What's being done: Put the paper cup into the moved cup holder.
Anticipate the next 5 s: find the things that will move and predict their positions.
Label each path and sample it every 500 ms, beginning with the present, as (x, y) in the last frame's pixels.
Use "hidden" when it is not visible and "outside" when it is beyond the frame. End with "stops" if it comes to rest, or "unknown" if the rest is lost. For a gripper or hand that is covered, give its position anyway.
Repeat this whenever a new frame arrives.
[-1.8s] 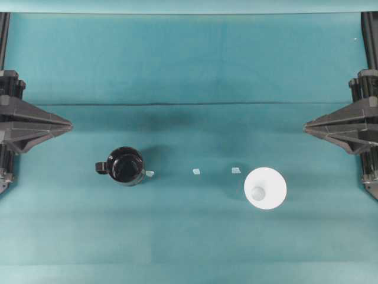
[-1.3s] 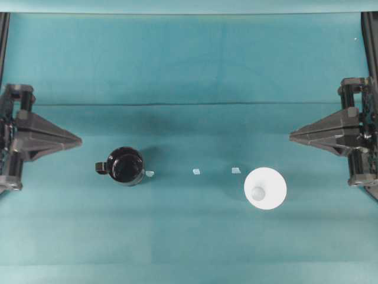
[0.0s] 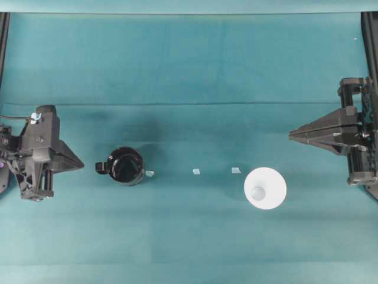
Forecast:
black cup holder with handle: (124, 166) (124, 166) (124, 166) (124, 166) (124, 166) (124, 166) (125, 164) (132, 164) (156, 162) (186, 163) (203, 161)
robot's left gripper: (77, 163) (75, 164) (81, 164) (97, 167) (99, 166) (100, 166) (98, 164) (100, 162) (126, 156) (163, 158) (183, 154)

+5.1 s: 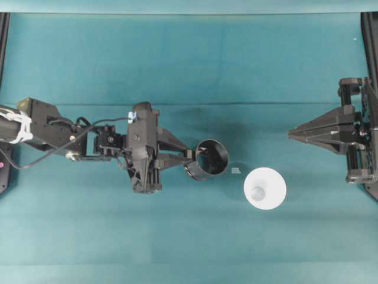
black cup holder with handle: (206, 160) (201, 162) stops
white paper cup: (265, 188) (265, 188) (265, 188) (265, 188) (265, 188) (265, 188) (265, 188) (265, 188) (265, 188) (262, 181) (253, 173)
robot's left gripper: (184, 155) (176, 161) (173, 163) (174, 163) (167, 162) (154, 160) stops
robot's right gripper: (305, 133) (305, 132) (305, 133) (305, 133) (305, 136) (300, 144) (287, 156) (276, 168) (273, 170) (271, 169) (259, 150)

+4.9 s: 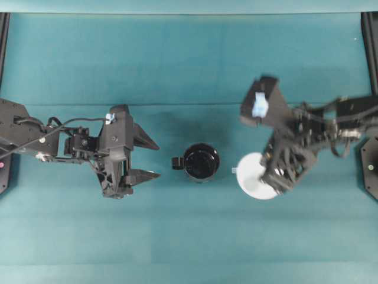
white paper cup: (259, 176) (229, 162) (204, 152) (201, 155) (200, 157) stops
robot's right gripper: (266, 159) (228, 134) (214, 135) (209, 139) (207, 140) (210, 142) (210, 141) (212, 143) (219, 142) (222, 140) (228, 143)

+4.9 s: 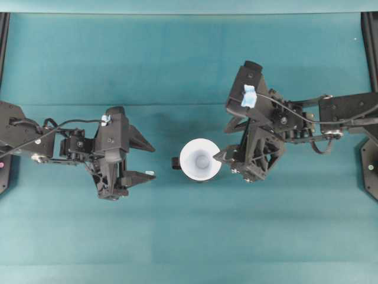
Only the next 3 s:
robot's right gripper: (227, 142) (231, 144) (232, 144) (232, 144) (232, 144) (232, 144) (240, 142)

